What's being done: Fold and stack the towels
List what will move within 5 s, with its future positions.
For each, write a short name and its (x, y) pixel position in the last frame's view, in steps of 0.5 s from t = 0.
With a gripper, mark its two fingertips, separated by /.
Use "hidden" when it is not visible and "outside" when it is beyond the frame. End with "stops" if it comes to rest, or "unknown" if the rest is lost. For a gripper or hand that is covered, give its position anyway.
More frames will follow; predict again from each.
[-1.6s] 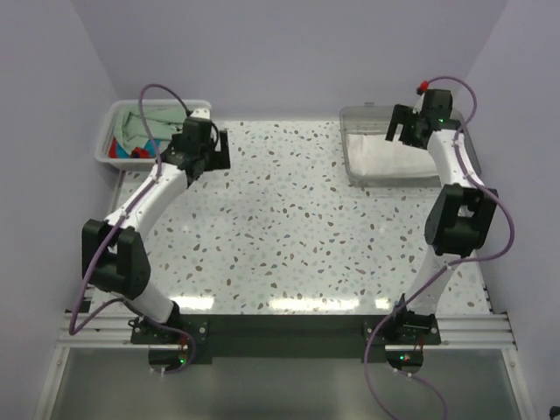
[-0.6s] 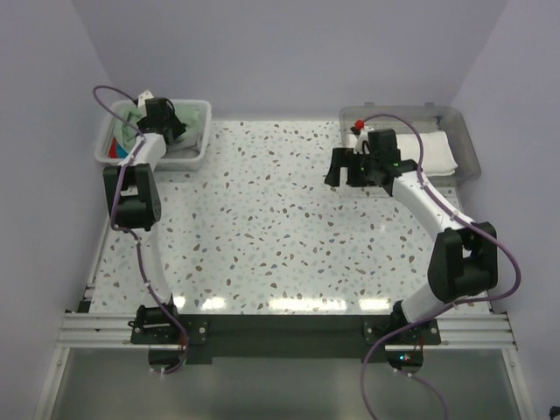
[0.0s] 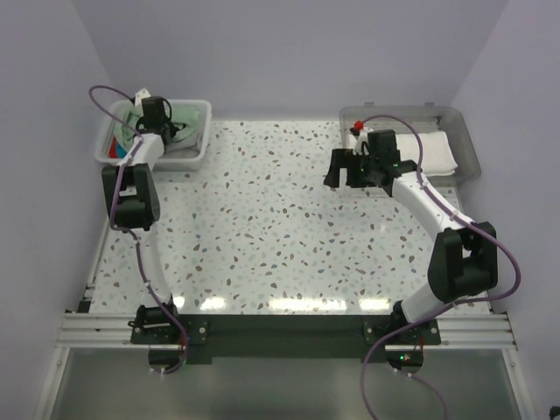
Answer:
green towel: (156, 125) (218, 128) (281, 131) (312, 232) (312, 235) (312, 235) (313, 235) (317, 235) (322, 235) stops
robot's left gripper: (168, 131)/(168, 130) (162, 67)/(163, 66) (265, 125)/(266, 125) (245, 244)/(266, 247) (255, 253)/(274, 254) (255, 255)/(276, 256) (255, 256)/(275, 257) (255, 251)/(275, 252) (266, 237)/(282, 237) (267, 241)/(281, 242) (273, 244)/(282, 246)
robot's right gripper: (325, 182)/(350, 181) (326, 181)/(351, 180) (337, 169)/(364, 166) (327, 215)/(351, 209) (325, 222)/(345, 215) (292, 202)/(304, 192) (288, 203)/(295, 196) (308, 195)/(308, 195) (320, 196)/(320, 196) stops

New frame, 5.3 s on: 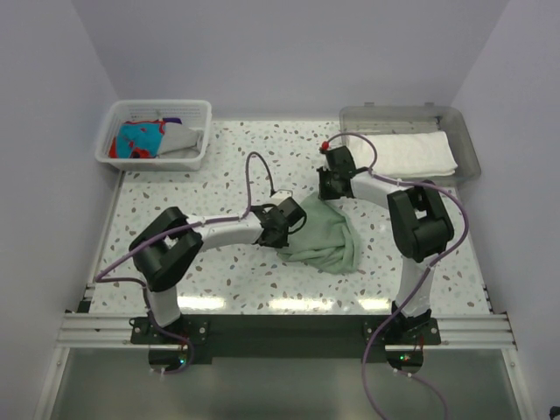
green towel: (322, 235) (293, 230) (280, 182) (284, 154) (283, 153) (278, 172) (273, 190) (272, 205) (272, 212) stops
robot's left gripper: (275, 242)/(275, 242) (248, 211)/(248, 211) (241, 139)/(241, 139) (215, 94)/(216, 94) (218, 92)/(218, 92) (236, 112)/(236, 112) (234, 125)/(234, 125) (230, 157)/(230, 157) (234, 193)/(234, 193) (229, 191)/(229, 191) (230, 200)/(230, 200)
robot's right gripper: (321, 197)/(321, 197) (321, 201)/(321, 201) (321, 139)/(321, 139) (346, 106)/(346, 106) (351, 104)/(351, 104) (320, 124)/(320, 124) (311, 136)/(311, 136) (311, 172)/(311, 172) (315, 198)/(315, 198) (313, 198)/(313, 198) (313, 216)/(313, 216)

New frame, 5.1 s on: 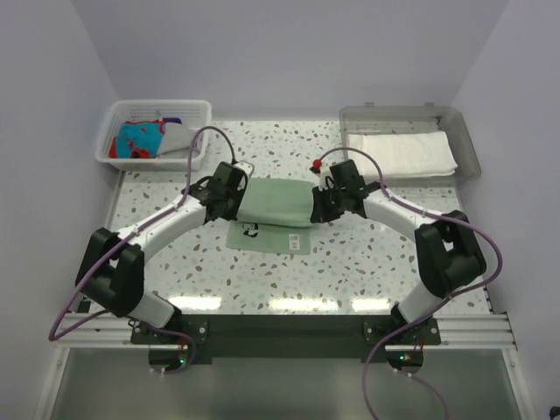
green towel: (272, 215) (273, 217) (273, 219) (273, 223) (274, 226) (274, 226) (274, 226) (276, 234) stops
robot's left gripper: (229, 211)/(229, 211) (229, 223)/(229, 223) (228, 208)/(228, 208) (228, 224)/(228, 224) (217, 235)/(235, 241) (222, 225)/(244, 228) (232, 250)/(242, 250) (238, 271)/(254, 269) (241, 207)/(248, 206) (235, 212)/(246, 210) (220, 192)/(244, 196)
robot's right gripper: (312, 220)/(312, 220) (311, 229)/(311, 229) (313, 218)/(313, 218) (312, 235)/(312, 235) (308, 250)/(318, 247) (302, 241)/(311, 235) (304, 260)/(311, 257) (320, 261)/(329, 258) (300, 196)/(302, 196) (305, 200)/(308, 199) (301, 186)/(308, 182)

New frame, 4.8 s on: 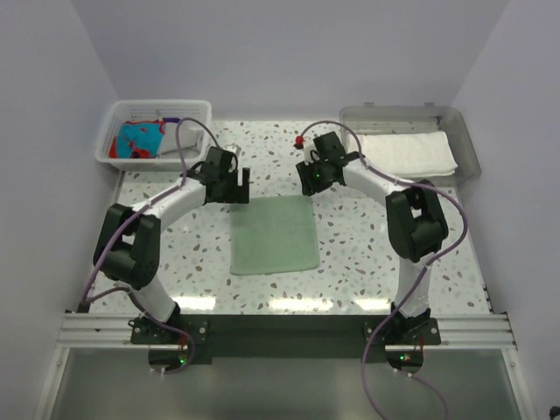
green towel: (274, 235) (274, 235) (274, 235) (275, 234) (275, 234) (276, 233) (278, 231) (283, 222) (284, 229) (285, 238) (285, 241)
robot's left gripper: (223, 199)/(247, 200) (222, 196)/(244, 204) (222, 193)/(240, 201) (226, 196)/(241, 203) (231, 197)/(239, 201) (236, 203)/(239, 204) (238, 202)/(238, 202) (238, 190)/(238, 190) (241, 214)/(242, 214) (241, 232)/(241, 232) (244, 243)/(244, 243)
robot's right gripper: (304, 193)/(311, 189) (305, 197)/(310, 191) (304, 198)/(309, 193) (306, 195)/(307, 195) (306, 195)/(307, 195) (307, 196)/(307, 195) (310, 190)/(310, 190) (314, 179)/(315, 179) (320, 193)/(320, 193) (323, 222)/(323, 222) (324, 224)/(325, 224)

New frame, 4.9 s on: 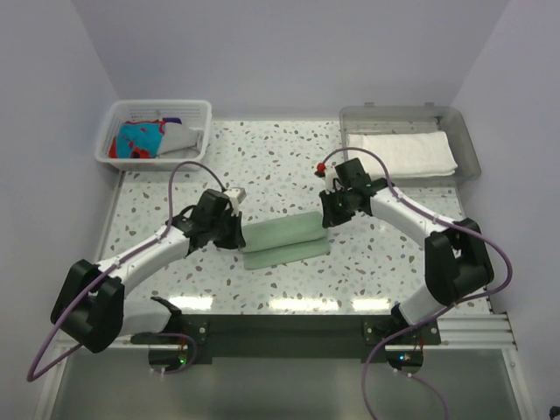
green towel: (285, 241) (285, 241) (285, 242) (285, 242) (285, 243) (285, 245) (284, 244) (276, 238) (271, 236) (265, 235) (259, 235)
robot's left gripper: (244, 244)/(244, 244) (245, 248)/(245, 248) (243, 259)/(248, 259) (239, 241)/(257, 243) (251, 260)/(259, 261) (242, 258)/(256, 259) (252, 238)/(256, 237) (248, 227)/(259, 227) (235, 238)/(249, 238) (229, 238)/(239, 237) (227, 226)/(256, 230)
robot's right gripper: (324, 225)/(325, 224) (326, 225)/(326, 225) (324, 240)/(326, 239) (315, 231)/(322, 229) (315, 248)/(322, 247) (312, 236)/(322, 234) (304, 222)/(309, 222) (313, 219)/(319, 219) (306, 237)/(311, 235) (307, 251)/(309, 250) (316, 227)/(338, 223)

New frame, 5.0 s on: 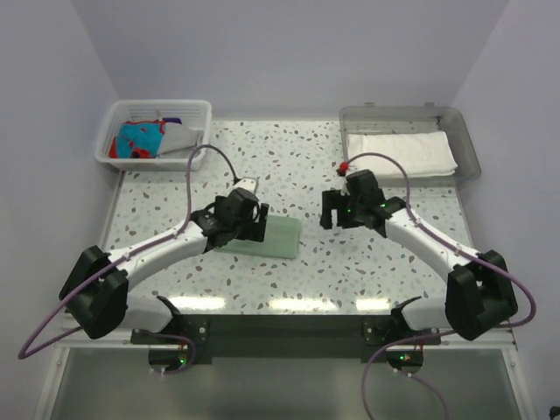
green towel: (258, 235) (258, 234) (258, 234) (258, 234) (263, 235) (268, 235) (271, 232) (277, 224) (300, 188) (338, 155) (368, 141)
robot's left gripper: (231, 225)/(260, 231) (285, 245)/(303, 258) (290, 250)/(302, 261) (293, 253)/(293, 253) (298, 246)/(298, 246) (299, 247)/(299, 247) (303, 246)/(305, 247) (285, 224)/(312, 235) (209, 186)/(241, 188) (198, 203)/(228, 206) (196, 208)/(225, 210)
robot's right gripper: (321, 223)/(345, 220) (342, 236)/(369, 240) (339, 237)/(365, 242) (333, 232)/(357, 238) (306, 227)/(324, 240) (291, 224)/(305, 240) (295, 237)/(299, 241) (303, 230)/(304, 231) (321, 172)/(322, 172) (364, 133)/(364, 133) (396, 135)/(396, 135)

